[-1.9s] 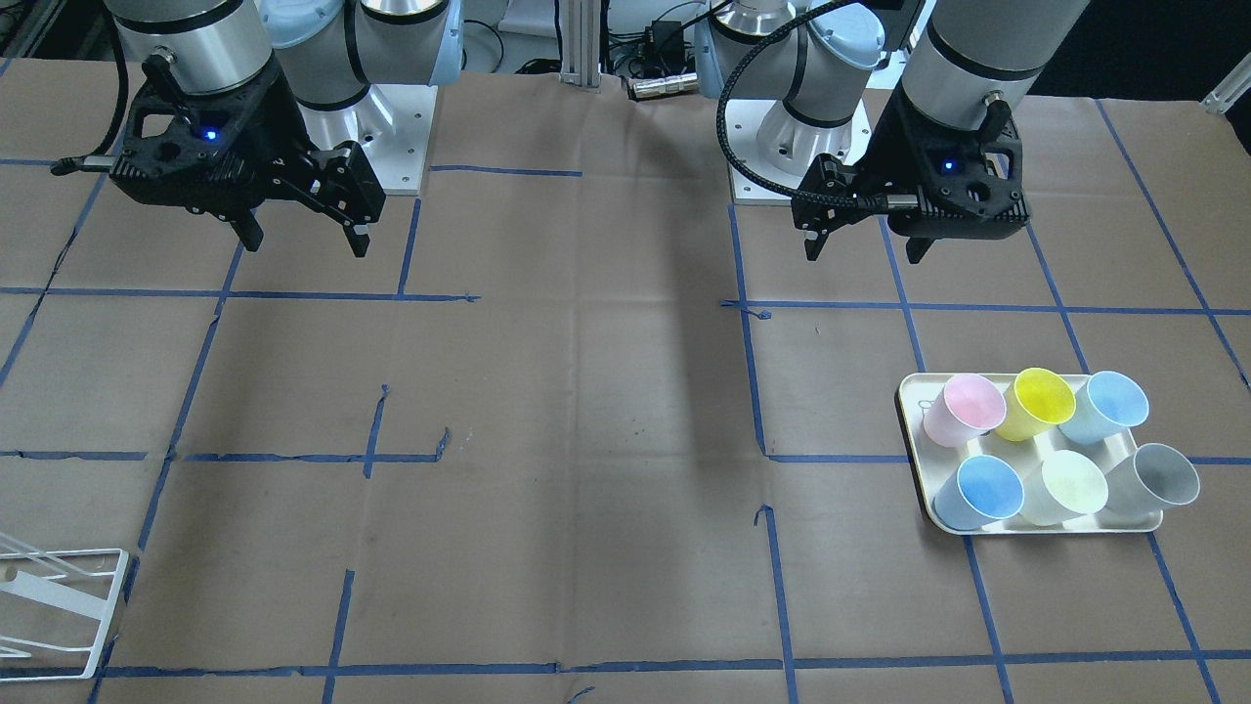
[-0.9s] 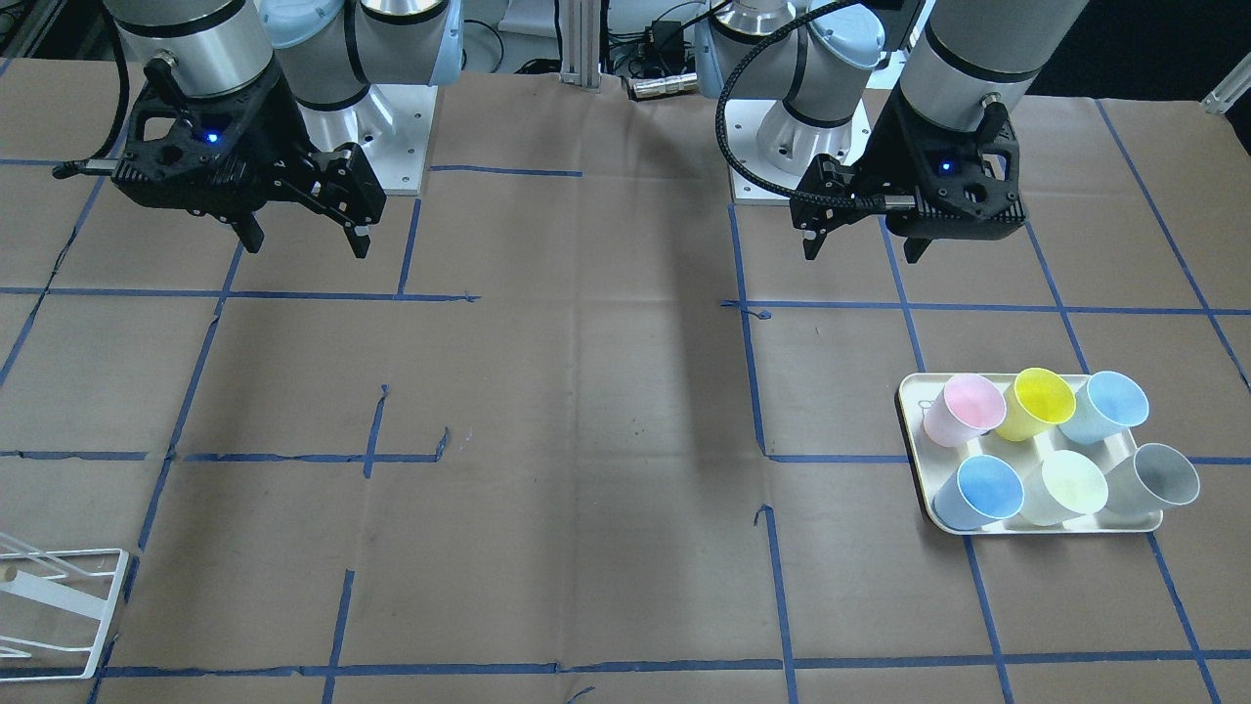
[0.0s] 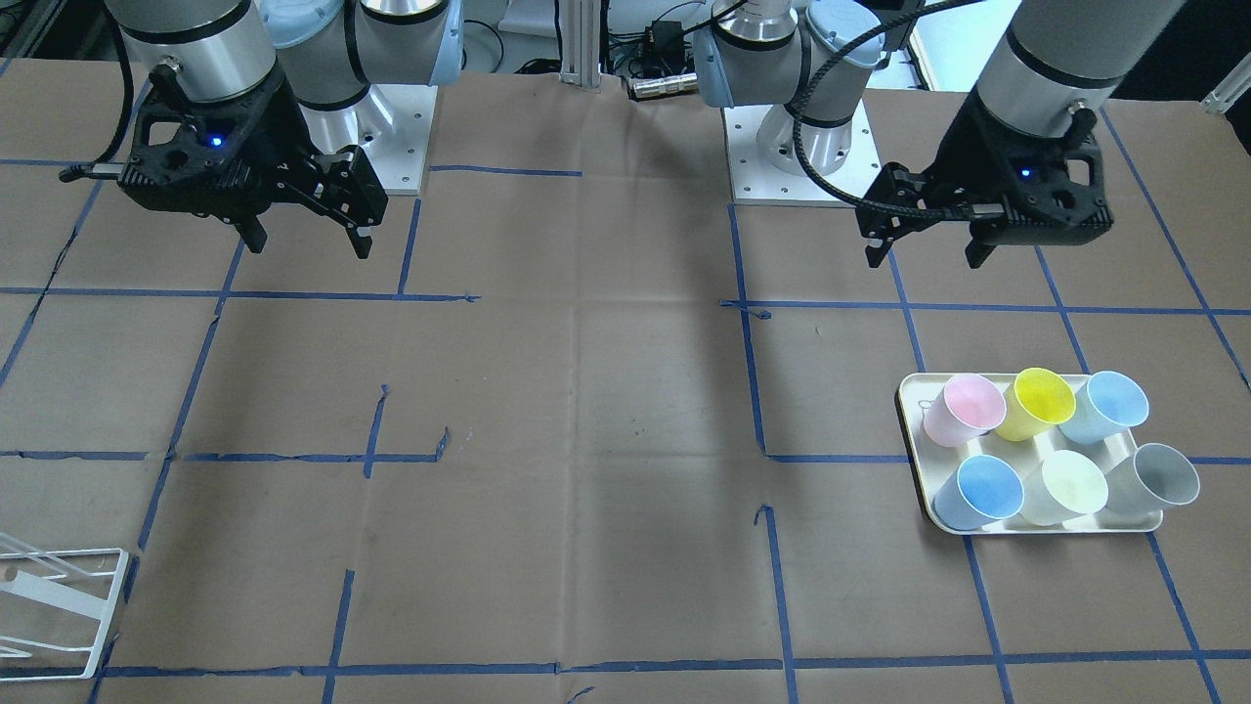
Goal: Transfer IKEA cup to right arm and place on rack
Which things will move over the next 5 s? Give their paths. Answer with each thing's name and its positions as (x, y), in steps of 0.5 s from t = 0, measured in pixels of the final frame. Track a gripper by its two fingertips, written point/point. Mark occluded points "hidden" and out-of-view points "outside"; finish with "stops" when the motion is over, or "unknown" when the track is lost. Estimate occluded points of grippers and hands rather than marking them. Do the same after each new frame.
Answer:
robot's left gripper: (967, 263)/(877, 263) (1058, 287)/(968, 284) (1091, 338)/(1000, 335) (1077, 380)/(991, 376) (1062, 430)/(981, 430) (1030, 461)/(954, 465) (1004, 482)/(929, 484) (977, 486)/(907, 487) (975, 484)/(905, 483) (973, 489)/(919, 486) (952, 491)/(945, 490)

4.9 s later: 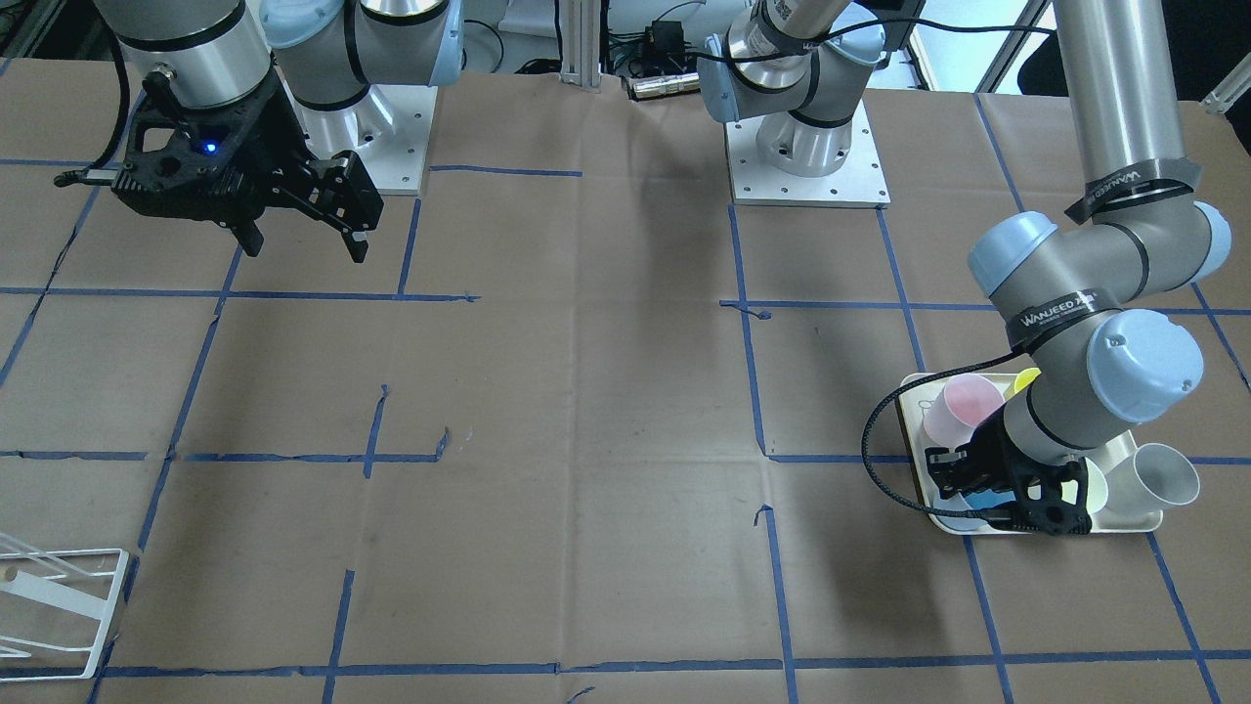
light blue cup: (981, 491) (1009, 483) (1036, 475) (1037, 479) (989, 505) (942, 532) (875, 534) (808, 536) (732, 521) (659, 467) (605, 409)
robot's left gripper: (958, 491)/(937, 489) (962, 493)/(960, 493) (1004, 476)/(1002, 476) (1025, 441)/(1022, 440) (968, 455)/(965, 454) (919, 497)/(916, 496) (859, 506)/(856, 505) (796, 492)/(794, 490) (725, 474)/(723, 472) (652, 424)/(650, 421) (609, 373)/(608, 371)
robot's right gripper: (359, 255)/(263, 250) (360, 255)/(264, 250) (359, 255)/(264, 250) (359, 256)/(264, 250) (358, 256)/(263, 251) (358, 256)/(262, 251) (358, 257)/(262, 251) (357, 258)/(262, 252) (354, 260)/(258, 255) (321, 299)/(223, 302) (304, 361)/(203, 372)

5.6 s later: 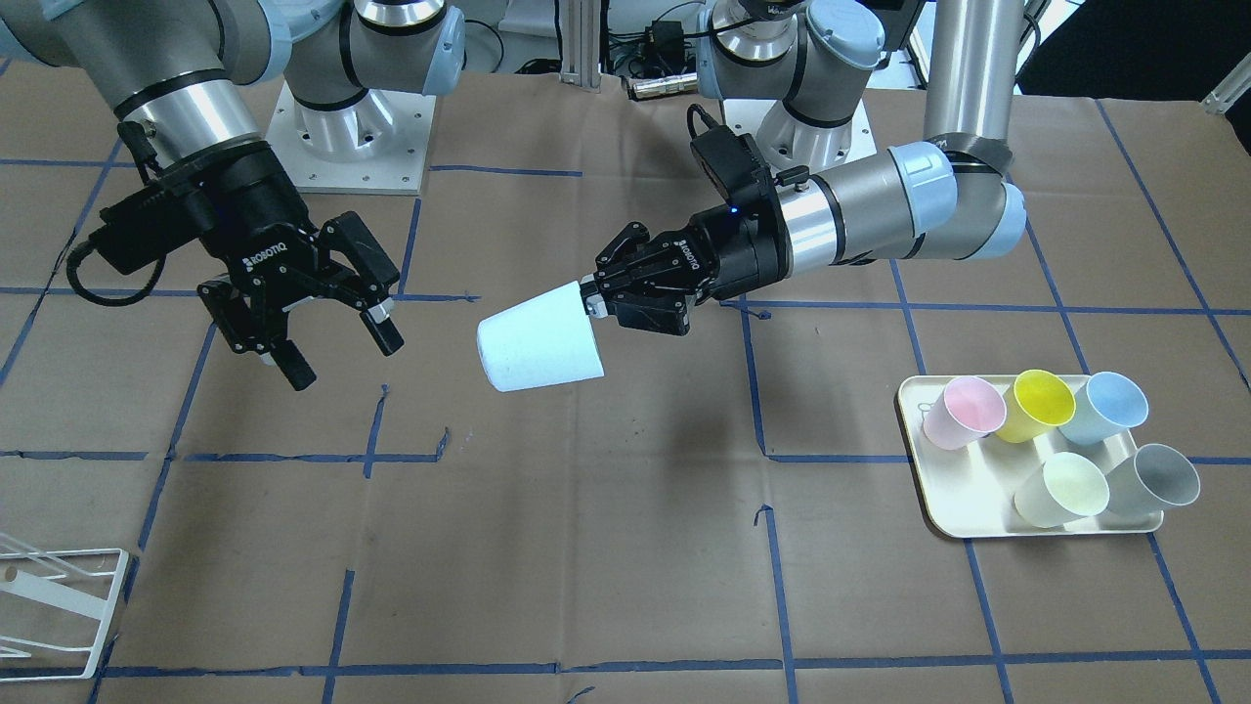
light blue cup: (541, 340) (550, 349) (560, 359) stops
robot's left gripper: (556, 312)/(555, 310) (562, 323)/(561, 321) (578, 335)/(577, 332) (580, 336)/(579, 334) (575, 334)/(575, 332) stops
robot's right gripper: (389, 354)/(307, 386) (414, 336)/(374, 365) (415, 305)/(413, 333) (408, 303)/(418, 333) (432, 315)/(439, 341) (466, 324)/(468, 348) (458, 325)/(468, 349) (475, 335)/(493, 362) (514, 354)/(525, 379) (517, 366)/(528, 390) (527, 360)/(538, 386)

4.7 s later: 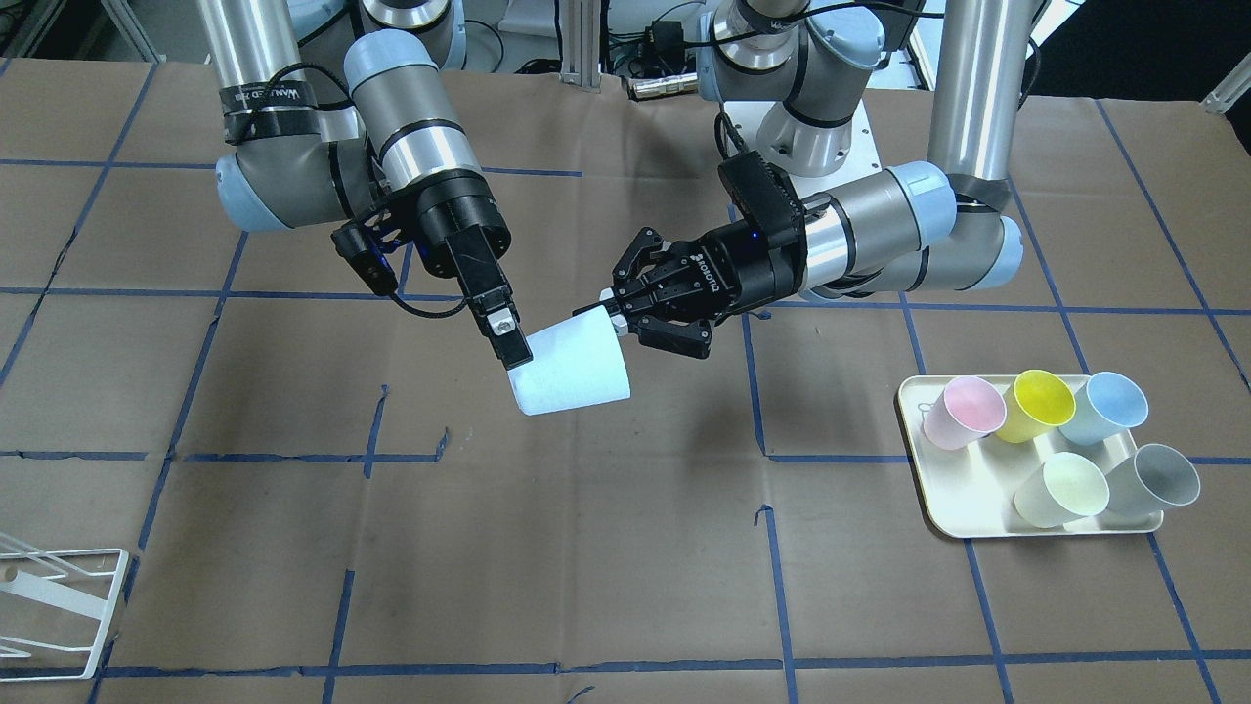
light blue cup: (569, 362) (569, 361) (569, 360) (569, 360) (571, 361) (574, 361) (573, 361) (561, 369) (549, 378) (522, 391) (398, 428)
robot's left gripper: (575, 327)/(574, 324) (575, 324)/(574, 322) (575, 324)/(574, 321) (575, 323)/(574, 321) (575, 323)/(573, 319) (576, 323)/(572, 314) (581, 332)/(568, 302) (607, 344)/(571, 262) (657, 359)/(611, 273) (742, 407)/(683, 315) (800, 444)/(729, 362)
robot's right gripper: (519, 364)/(530, 389) (533, 358)/(543, 386) (536, 362)/(546, 390) (540, 377)/(549, 401) (548, 381)/(554, 402) (552, 386)/(557, 404) (553, 388)/(558, 404) (553, 387)/(558, 403) (554, 389)/(557, 405) (508, 420)/(502, 434) (415, 445)/(382, 470)

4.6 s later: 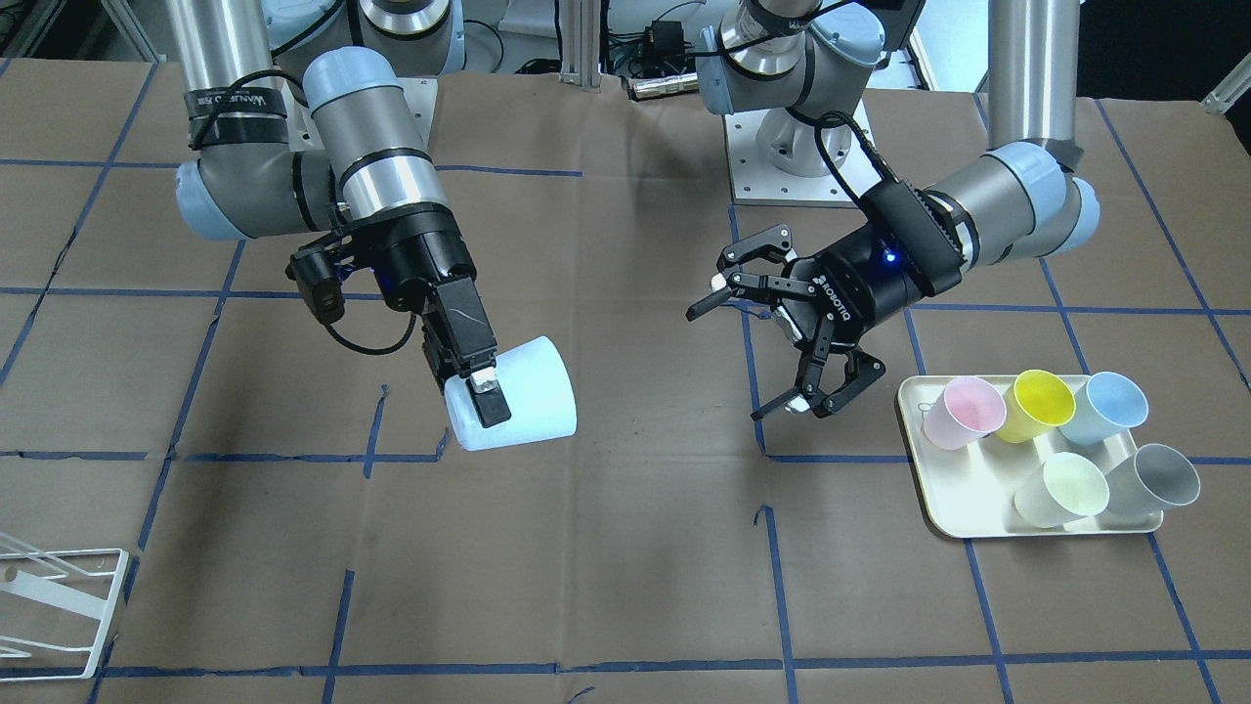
light blue cup: (510, 395) (383, 433) (234, 466) (29, 483) hidden hidden hidden hidden hidden hidden hidden
robot's left gripper: (748, 411)/(688, 318) (810, 452)/(737, 374) (895, 473)/(813, 439) (942, 419)/(862, 409) (940, 358)/(863, 364) (938, 302)/(854, 313) (930, 287)/(841, 299) (911, 295)/(821, 303) (919, 281)/(827, 287) stops
robot's right gripper: (499, 422)/(490, 438) (400, 449)/(363, 475) (258, 487)/(190, 506) outside outside outside outside outside outside outside outside

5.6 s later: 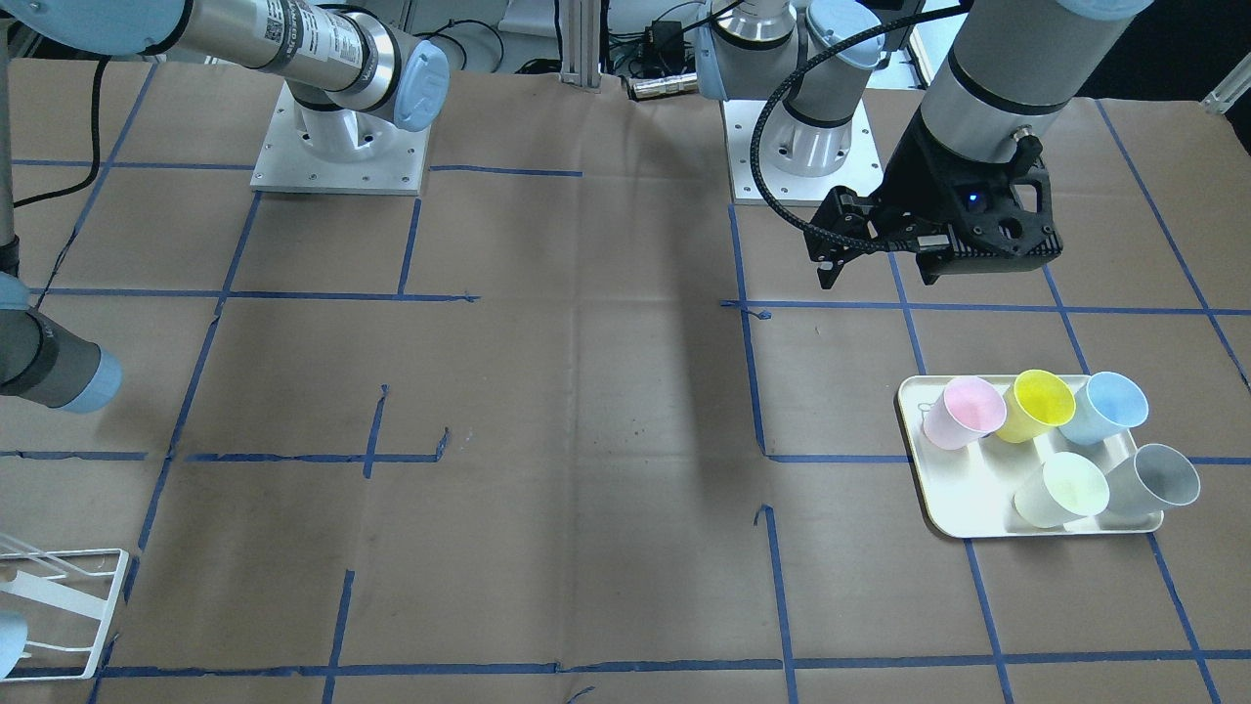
robot's left gripper: (919, 279)/(827, 283) (920, 279)/(828, 283) (925, 280)/(832, 281) (972, 289)/(878, 286) (1053, 297)/(961, 291) (1066, 330)/(983, 327) (1039, 364)/(964, 368) (1005, 404)/(937, 408) (978, 423)/(913, 427) (973, 427)/(908, 430) (962, 430)/(920, 432)
robot's right gripper: outside outside outside outside outside (135, 450)/(14, 466) (283, 381)/(162, 409) (386, 396)/(255, 434) (465, 376)/(358, 429) (504, 356)/(415, 421) (502, 364)/(439, 424)

